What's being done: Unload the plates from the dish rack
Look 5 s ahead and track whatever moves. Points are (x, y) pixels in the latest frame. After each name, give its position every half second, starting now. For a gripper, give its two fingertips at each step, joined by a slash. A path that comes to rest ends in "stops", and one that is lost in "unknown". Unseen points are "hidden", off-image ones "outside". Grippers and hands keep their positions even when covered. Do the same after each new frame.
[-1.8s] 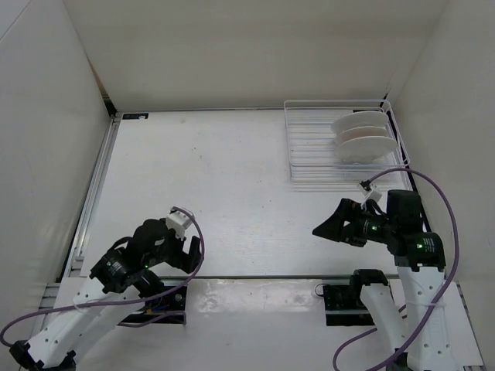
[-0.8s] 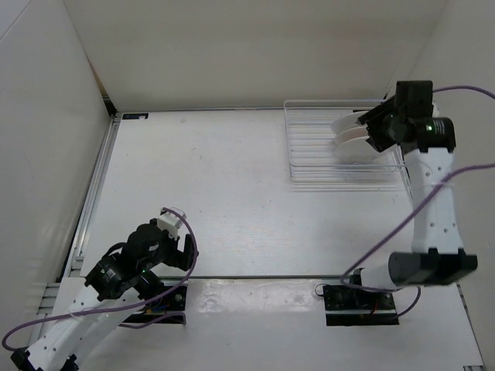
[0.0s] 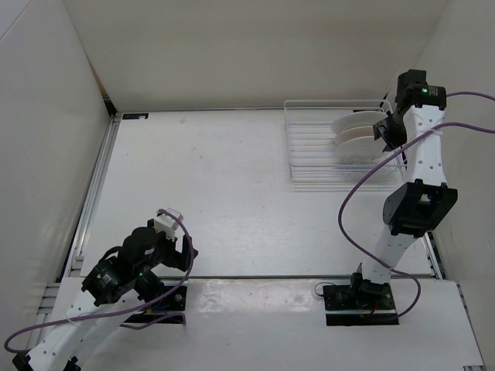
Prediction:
white wire dish rack: (345, 144) (345, 144) (345, 144) (345, 144) (345, 144) (345, 144) (345, 144) (345, 144) (345, 144) (343, 148) (336, 155)
orange sunburst plate: (366, 149) (366, 149) (365, 148) (366, 149) (366, 149) (366, 149) (366, 149) (366, 149) (365, 149) (361, 156) (353, 170)
white plate with dark rim: (363, 139) (363, 139) (363, 139) (363, 139) (363, 139) (363, 139) (363, 139) (363, 139) (362, 139) (360, 145) (353, 157)
orange sunburst plate: (360, 124) (360, 124) (360, 124) (360, 124) (360, 124) (360, 124) (360, 124) (360, 124) (359, 125) (359, 131) (354, 144)
robot's left gripper: (174, 239)/(198, 250) (174, 239)/(197, 250) (174, 239)/(197, 250) (171, 245)/(196, 255) (171, 217)/(198, 229) (196, 192)/(219, 210) (232, 140)/(257, 138) (266, 153)/(289, 147) (277, 151)/(292, 147) (281, 154)/(281, 154) (273, 162)/(274, 162)
robot's right gripper: (377, 141)/(384, 152) (376, 142)/(384, 153) (372, 138)/(379, 150) (369, 171)/(375, 184) (365, 176)/(371, 189) (362, 174)/(368, 186) (380, 152)/(389, 164) (389, 142)/(403, 153) (386, 139)/(401, 150) (381, 147)/(396, 158) (365, 155)/(379, 168)

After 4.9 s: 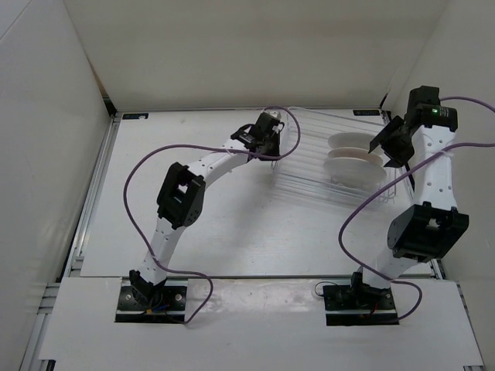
white wire dish rack: (338, 155) (329, 156) (321, 156) stops
orange sunburst plate: (354, 171) (349, 166) (343, 161) (341, 163) (341, 168) (340, 162) (337, 146) (336, 114) (328, 138) (308, 226) (306, 244)
white plate with dark rim: (355, 158) (347, 154) (339, 149) (337, 150) (339, 152) (337, 147) (333, 140) (335, 143) (336, 146) stops
orange sunburst plate: (357, 145) (346, 140) (336, 136) (335, 135) (337, 137) (334, 132) (330, 126) (333, 128) (334, 132) stops
robot's left gripper: (277, 158)/(278, 158) (267, 168)/(268, 168) stops
robot's right gripper: (370, 153)/(384, 166) (360, 159)/(375, 173) (352, 150)/(362, 168) (349, 149)/(358, 164) (352, 173)/(352, 173) (351, 158)/(353, 162) (350, 149)/(351, 153) (350, 126)/(350, 127) (348, 132)/(348, 133) (325, 241)/(326, 242) (317, 260)/(318, 261)

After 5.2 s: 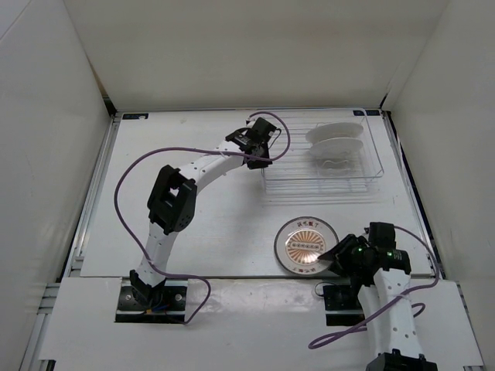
orange sunburst plate: (306, 246) (295, 231) (291, 226) stops
white plate with dark rim: (336, 148) (336, 150) (337, 152) (337, 152) (337, 152) (335, 153) (338, 144) (333, 126) (333, 115) (312, 190) (290, 226)
orange sunburst plate: (334, 134) (335, 135) (336, 137) (336, 138) (336, 138) (335, 134) (333, 130) (331, 126) stops
robot's right gripper: (319, 258)/(324, 266) (336, 223)/(353, 240) (348, 182)/(365, 201) (345, 148)/(358, 169) (339, 142)/(350, 163) (343, 155)/(343, 155) (346, 138)/(348, 143) (342, 126)/(342, 129) (344, 131)/(344, 131) (327, 226)/(327, 226) (312, 246)/(312, 246)

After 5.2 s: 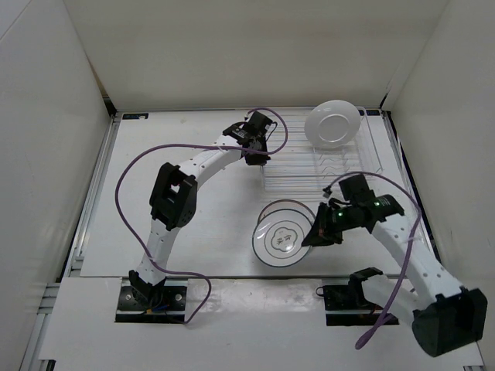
white plate with dark rim: (283, 238) (253, 217) (235, 209) (232, 218) (221, 229) (220, 220) (219, 226) stops
orange sunburst plate: (333, 124) (333, 124) (333, 125) (338, 128) (343, 134) (344, 134) (339, 130) (338, 128) (337, 127) (336, 135) (346, 107)
robot's right gripper: (303, 245)/(303, 245) (273, 219)/(273, 219) (254, 212)/(254, 212) (249, 215)/(254, 216) (248, 219)/(251, 220) (268, 199)/(274, 201) (333, 120)/(344, 138) (343, 111)/(348, 136) (349, 101)/(347, 126) (337, 133)/(338, 142) (342, 116)/(342, 119)

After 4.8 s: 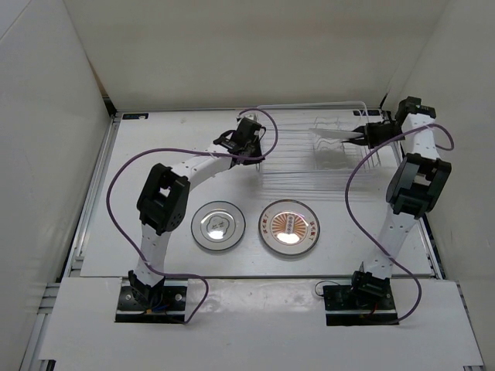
orange sunburst plate: (337, 134) (362, 59) (352, 85) (340, 109) (338, 111) (337, 114) (335, 116) (328, 154) (311, 224) (298, 224) (292, 225)
robot's left gripper: (260, 163)/(260, 163) (262, 160)/(262, 159) (268, 158)/(269, 158) (265, 172)/(279, 168) (264, 185)/(286, 178) (264, 153)/(283, 147) (264, 157)/(279, 152) (233, 132)/(253, 127) (176, 205)/(199, 207) (157, 240)/(183, 244) (157, 244)/(184, 248)
robot's right gripper: (341, 138)/(341, 141) (360, 70)/(358, 73) (352, 101)/(352, 105) (341, 127)/(341, 130) (339, 128)/(339, 131) (339, 131)/(339, 133) (337, 132)/(337, 135) (331, 157)/(331, 160) (315, 235)/(316, 238) (302, 233)/(304, 235) (292, 226)/(308, 241)

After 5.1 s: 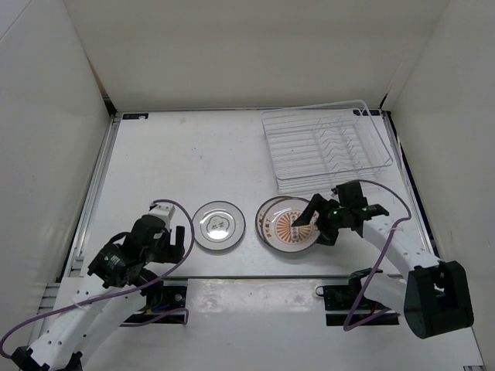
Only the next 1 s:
robot's right gripper: (293, 226)/(309, 240) (310, 235)/(334, 243) (320, 233)/(345, 235)

